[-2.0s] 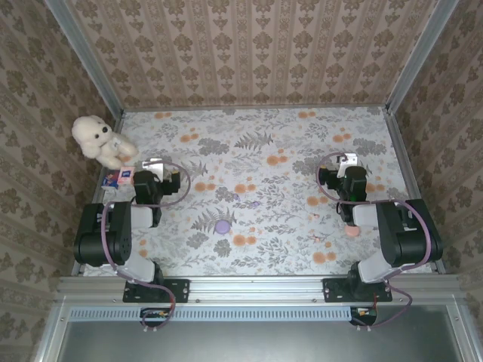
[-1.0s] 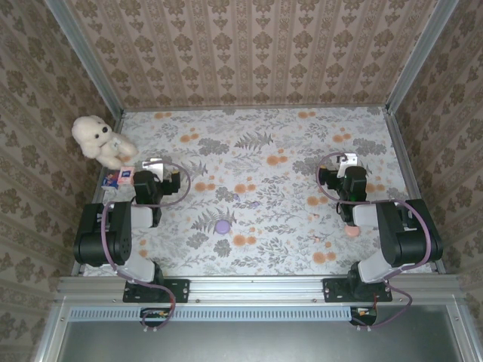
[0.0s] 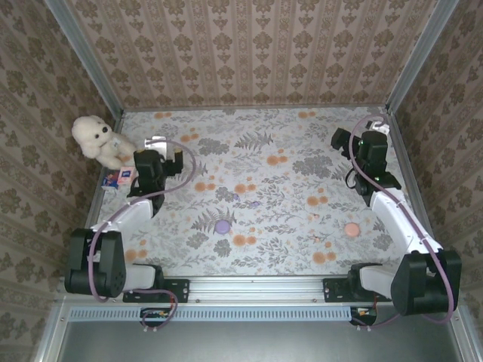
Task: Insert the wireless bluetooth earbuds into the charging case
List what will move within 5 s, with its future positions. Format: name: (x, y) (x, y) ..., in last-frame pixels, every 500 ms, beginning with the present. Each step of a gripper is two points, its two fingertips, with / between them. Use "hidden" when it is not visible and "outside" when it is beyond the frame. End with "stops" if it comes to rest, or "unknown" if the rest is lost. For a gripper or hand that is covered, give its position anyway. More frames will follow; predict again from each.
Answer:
pink round charging case: (352, 229) (352, 229) (352, 229) (352, 229) (352, 229) (352, 229) (352, 229) (350, 227) (342, 215) (333, 203) (333, 203)
robot's left gripper: (146, 152)/(174, 152) (154, 159)/(182, 153) (169, 170)/(195, 163) (179, 172)/(204, 166) (186, 169)/(211, 163) (188, 167)/(213, 162) (193, 166)/(218, 161) (193, 166)/(218, 161) (193, 164)/(219, 160) (197, 162)/(223, 158) (200, 162)/(226, 159)
robot's right gripper: (342, 132)/(367, 144) (326, 164)/(346, 174) (322, 181)/(341, 195) (341, 202)/(354, 223) (348, 209)/(356, 231) (345, 215)/(352, 239) (347, 215)/(352, 238) (346, 217)/(352, 236) (341, 207)/(350, 220) (313, 178)/(328, 184) (321, 183)/(343, 190)

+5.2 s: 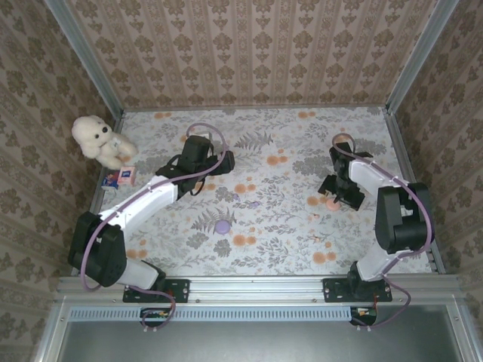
pink round charging case: (333, 204) hidden hidden hidden hidden (321, 195) (321, 195) (321, 195) (318, 193) (307, 185) (300, 174)
robot's left gripper: (202, 161)/(228, 158) (205, 161)/(231, 158) (207, 162)/(233, 160) (208, 161)/(234, 159) (209, 162)/(235, 160) (209, 162)/(235, 160) (210, 161)/(236, 159) (213, 159)/(239, 158) (213, 160)/(239, 159) (212, 158)/(236, 155) (236, 161)/(256, 158)
robot's right gripper: (327, 195)/(349, 206) (316, 194)/(334, 208) (296, 186)/(313, 199) (297, 177)/(316, 189) (314, 185)/(332, 199) (313, 188)/(329, 202) (314, 187)/(328, 198) (314, 189)/(327, 199) (314, 190)/(324, 197) (302, 182)/(311, 190) (292, 165)/(300, 173)

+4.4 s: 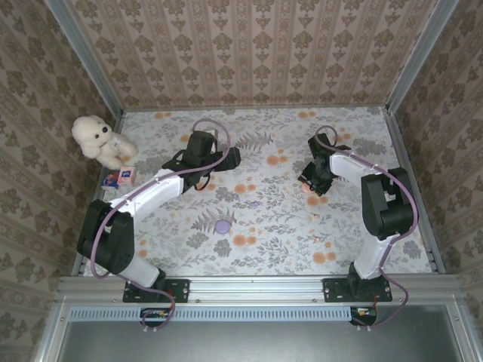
pink round charging case: (308, 187) (301, 176) (294, 166) (290, 159) (290, 158) (290, 158) (289, 158) (288, 158) (279, 153) (268, 148) (269, 148)
robot's left gripper: (210, 158)/(235, 155) (230, 159)/(251, 157) (257, 166)/(273, 166) (273, 159)/(284, 158) (282, 159)/(291, 158) (286, 159)/(291, 158) (288, 157)/(291, 157) (289, 157)/(291, 156) (274, 149)/(276, 149) (267, 150)/(268, 149) (267, 149)/(268, 149)
robot's right gripper: (304, 184)/(313, 191) (293, 167)/(301, 175) (288, 156)/(294, 166) (287, 153)/(293, 163) (288, 153)/(293, 163) (287, 151)/(292, 161) (288, 152)/(293, 163) (287, 147)/(295, 165) (301, 141)/(312, 158) (279, 147)/(289, 157) (274, 148)/(284, 156)

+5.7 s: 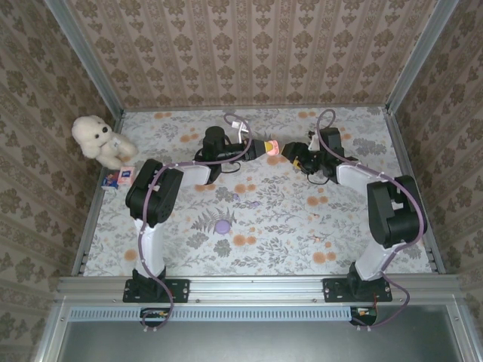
robot's left gripper: (270, 148)/(271, 147) (270, 148)/(271, 148) (270, 149)/(272, 148) (271, 146)/(272, 145) (272, 146)/(273, 146) (273, 148)/(275, 147) (274, 147)/(275, 147) (274, 147)/(276, 146) (274, 148)/(278, 147) (257, 154)/(263, 152) (254, 151)/(262, 155)
robot's right gripper: (282, 153)/(291, 161) (277, 149)/(286, 156) (278, 152)/(286, 159) (278, 147)/(284, 153) (278, 148)/(282, 152) (279, 149)/(281, 152) (279, 150)/(280, 151) (281, 150)/(281, 150) (285, 154)/(285, 155) (287, 153)/(287, 153) (281, 153)/(282, 153)

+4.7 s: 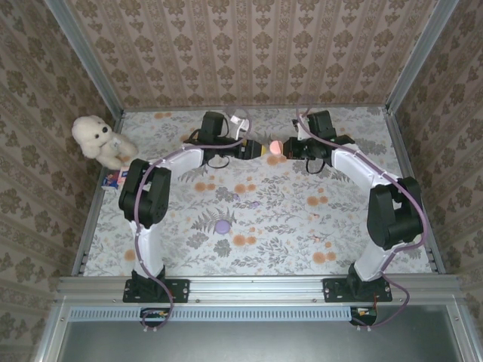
pink round charging case: (276, 148) (272, 152) (265, 157) (260, 159) (257, 159) (257, 160) (255, 159) (258, 155) (265, 146) (264, 142) (262, 142)
robot's left gripper: (257, 150)/(265, 152) (249, 152)/(256, 155) (249, 154)/(255, 156) (251, 159)/(257, 161) (254, 162)/(257, 163) (256, 163)/(257, 163) (252, 164)/(254, 165) (254, 159)/(256, 162) (266, 150)/(268, 154) (262, 146)/(265, 149) (260, 147)/(263, 150)
robot's right gripper: (283, 151)/(284, 151) (280, 153)/(280, 153) (272, 157)/(273, 157) (267, 159)/(267, 159) (264, 159)/(265, 158) (264, 160)/(265, 159) (283, 149)/(295, 149) (297, 165)/(313, 170) (306, 169)/(321, 177) (311, 196)/(326, 203) (300, 214)/(316, 222)

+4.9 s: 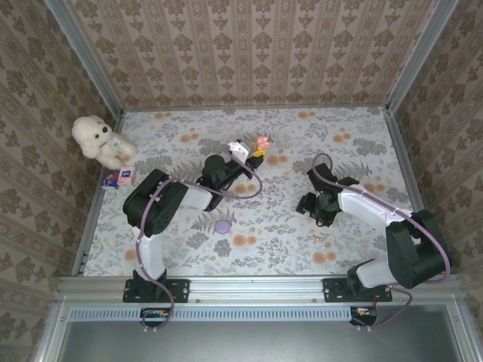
robot's right gripper: (302, 212)/(317, 220) (299, 214)/(314, 222) (303, 204)/(319, 212) (307, 206)/(322, 211) (305, 207)/(320, 212) stops

